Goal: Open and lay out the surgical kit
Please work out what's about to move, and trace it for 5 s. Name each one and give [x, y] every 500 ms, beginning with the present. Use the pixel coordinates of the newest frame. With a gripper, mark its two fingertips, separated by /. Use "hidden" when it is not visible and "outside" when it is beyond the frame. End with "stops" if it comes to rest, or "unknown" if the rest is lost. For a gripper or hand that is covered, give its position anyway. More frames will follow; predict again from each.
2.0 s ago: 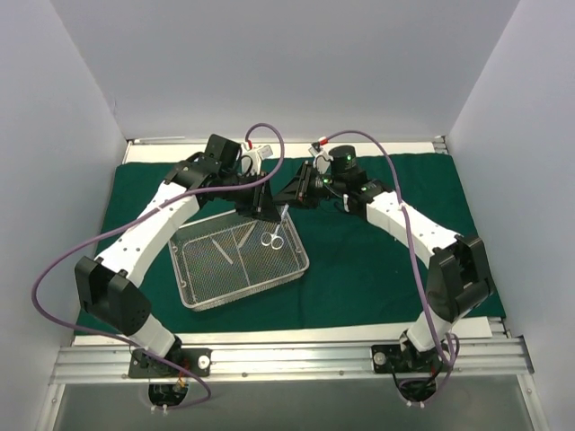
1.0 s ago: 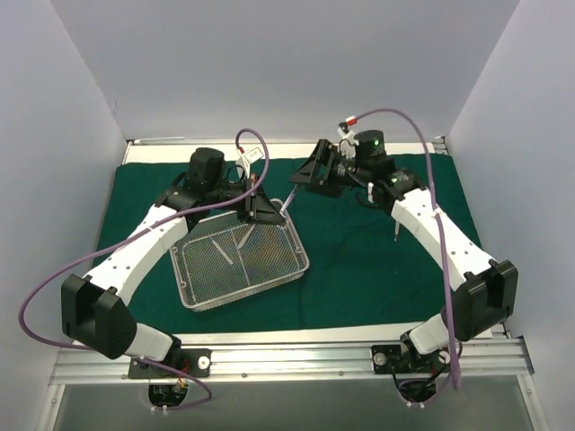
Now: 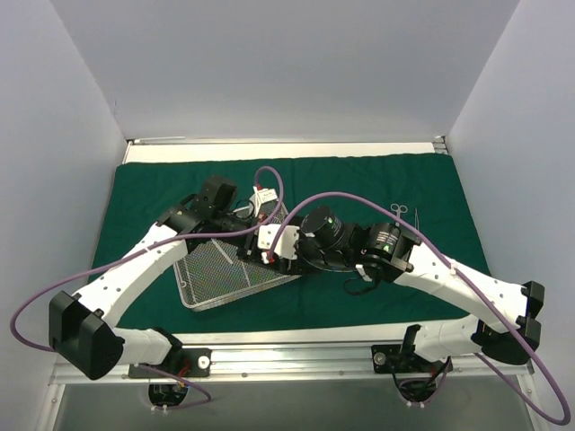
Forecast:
steel surgical scissors: hidden hidden hidden [358, 212] [372, 212] [376, 214] [378, 218] stops
left gripper: [275, 265]/[279, 261] [273, 264]/[277, 261] [257, 253]/[270, 245] [215, 221]/[238, 211] [217, 223]/[240, 214] [217, 228]/[239, 218] [216, 231]/[240, 222] [217, 236]/[240, 232] [216, 247]/[238, 243] [214, 264]/[234, 257] [223, 262]/[232, 259]
right gripper: [262, 254]/[275, 269] [271, 254]/[279, 265] [301, 245]/[305, 249] [360, 221]/[364, 221] [373, 218]/[376, 218] [376, 219]/[380, 219] [377, 221]/[381, 221] [373, 217]/[384, 218] [361, 212]/[373, 216] [334, 209]/[340, 214] [337, 211]/[343, 217]

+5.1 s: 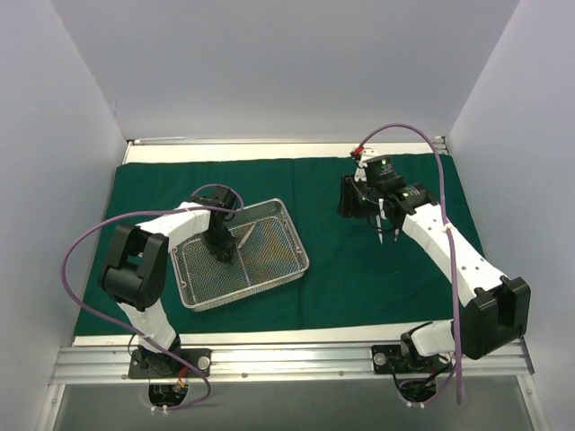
steel scalpel handle: [222, 251] [222, 251] [225, 254] [234, 262] [235, 263] [235, 263] [235, 263] [233, 264] [230, 266] [228, 265] [239, 245]
left gripper: [225, 261]/[231, 260] [224, 262]/[230, 260] [225, 260]/[232, 259] [230, 258]/[239, 255] [225, 256]/[241, 251] [219, 253]/[233, 249] [222, 251]/[230, 248] [221, 249]/[227, 248] [219, 249]/[224, 247] [219, 245]/[224, 244] [231, 225]/[235, 223]
right gripper: [338, 212]/[344, 217] [339, 212]/[345, 218] [333, 210]/[340, 216] [319, 204]/[327, 210] [313, 207]/[320, 212] [318, 215]/[326, 219] [324, 216]/[331, 220] [325, 216]/[333, 220] [328, 215]/[335, 219] [328, 215]/[335, 219] [296, 224]/[302, 229]

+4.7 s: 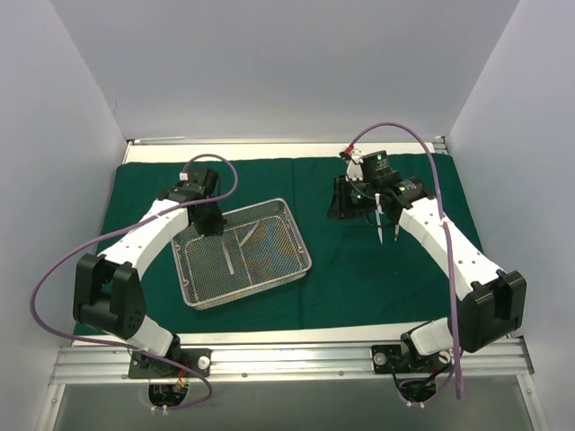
steel scalpel handle: [227, 256] [245, 240] [258, 232] [251, 234] [243, 235] [245, 235] [245, 235] [245, 236] [247, 237] [259, 229] [271, 219]
left gripper: [218, 236]/[223, 234] [237, 220]/[241, 218] [250, 210]/[253, 208] [252, 212]/[257, 209] [237, 230]/[256, 221] [232, 237]/[252, 230] [238, 240]/[248, 237] [241, 236]/[246, 234] [243, 231]/[247, 230] [256, 223]/[260, 222] [267, 213]/[271, 211]
right gripper: [327, 215]/[334, 219] [282, 229]/[287, 234] [255, 235]/[259, 241] [258, 233]/[262, 238] [285, 214]/[290, 220] [306, 218]/[312, 223] [314, 225]/[321, 229] [316, 225]/[323, 229] [316, 224]/[322, 228] [302, 220]/[307, 226] [283, 220]/[287, 225]

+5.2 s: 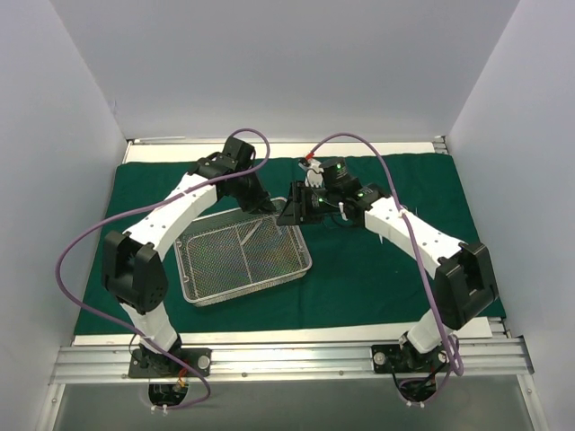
steel scalpel handle: [276, 218] [277, 219] [282, 219] [301, 216] [347, 213] [367, 225] stops
left gripper: [271, 213]/[275, 210] [273, 213]/[276, 211] [269, 213]/[281, 207] [255, 212]/[282, 202] [236, 216]/[263, 214] [236, 230]/[262, 230] [239, 234]/[263, 234] [237, 236]/[262, 236] [235, 238]/[260, 239] [235, 234]/[257, 239] [242, 238]/[256, 237]
right gripper: [277, 220]/[280, 225] [274, 222]/[276, 227] [276, 225]/[278, 229] [295, 224]/[296, 227] [344, 222]/[346, 224] [363, 233]/[366, 236] [362, 232]/[365, 234] [364, 224]/[369, 227] [366, 215]/[374, 219] [361, 194]/[371, 199] [360, 210]/[370, 215]

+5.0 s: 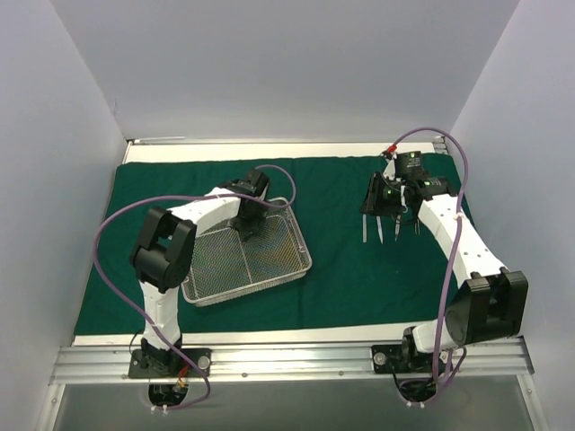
steel scalpel handle: [252, 233] [251, 231] [247, 231] [248, 239] [255, 245] [256, 245] [256, 245] [252, 247] [251, 247] [254, 228] [261, 215]
left gripper: [242, 238]/[256, 237] [244, 237]/[251, 236] [243, 234]/[248, 234] [244, 240]/[248, 240] [250, 234]/[255, 234] [248, 233]/[262, 232] [249, 237]/[261, 237] [250, 238]/[257, 238] [251, 236]/[255, 236] [253, 215]/[257, 214] [257, 203]/[261, 201]
right gripper: [360, 210]/[370, 215] [363, 206]/[373, 211] [364, 201]/[374, 207] [355, 195]/[365, 200] [324, 196]/[333, 201] [308, 197]/[318, 203] [320, 199]/[330, 205] [324, 200]/[334, 205] [319, 200]/[329, 206] [283, 208]/[290, 212] [259, 216]/[264, 220]

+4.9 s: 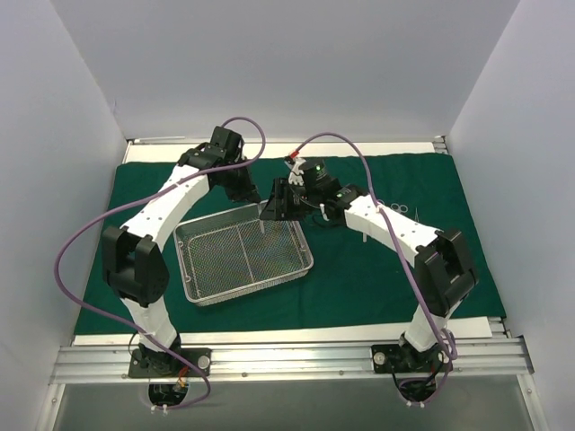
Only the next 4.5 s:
steel scalpel handle: [261, 215] [262, 215] [274, 213] [327, 209] [348, 218] [351, 222] stops
left gripper: [257, 203]/[261, 201] [258, 201]/[261, 199] [252, 200]/[258, 198] [227, 198]/[241, 195] [229, 206]/[243, 204] [233, 209]/[247, 207] [234, 210]/[249, 207] [234, 210]/[248, 207] [233, 210]/[247, 207] [230, 208]/[243, 205]
right gripper: [260, 215]/[265, 220] [256, 216]/[261, 221] [269, 217]/[270, 220] [322, 215]/[325, 218] [343, 224]/[346, 225] [347, 228]/[349, 230] [347, 229]/[349, 231] [346, 228]/[351, 231] [349, 221]/[356, 224] [352, 206]/[361, 208]

